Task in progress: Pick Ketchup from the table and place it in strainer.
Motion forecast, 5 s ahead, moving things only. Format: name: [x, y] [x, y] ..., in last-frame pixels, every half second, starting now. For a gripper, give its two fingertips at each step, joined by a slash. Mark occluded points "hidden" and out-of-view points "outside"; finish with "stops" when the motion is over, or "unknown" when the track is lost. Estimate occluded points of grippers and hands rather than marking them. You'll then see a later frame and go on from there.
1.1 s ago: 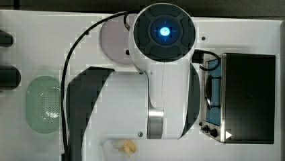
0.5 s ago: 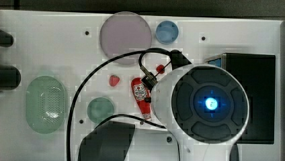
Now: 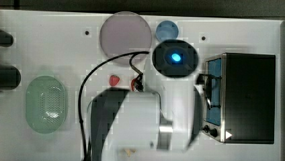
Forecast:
red ketchup bottle: [141, 97] [141, 97] [141, 97] hidden hidden [141, 91] [137, 86] [92, 77] [56, 96] [52, 101] [50, 103]
gripper: [166, 107]/[143, 91] [157, 101]/[135, 97] [154, 92]/[133, 92] [152, 92]/[133, 93] [150, 101]/[134, 103] [149, 95]/[136, 97] [151, 92]/[135, 95] [104, 84]/[85, 87] [59, 104]/[42, 105] [52, 107]/[32, 106] [55, 108]/[34, 104]

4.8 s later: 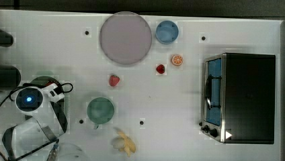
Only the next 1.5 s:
gripper: [55, 108]/[35, 105] [47, 106]/[22, 101] [58, 106]/[28, 93] [130, 87]/[108, 64]

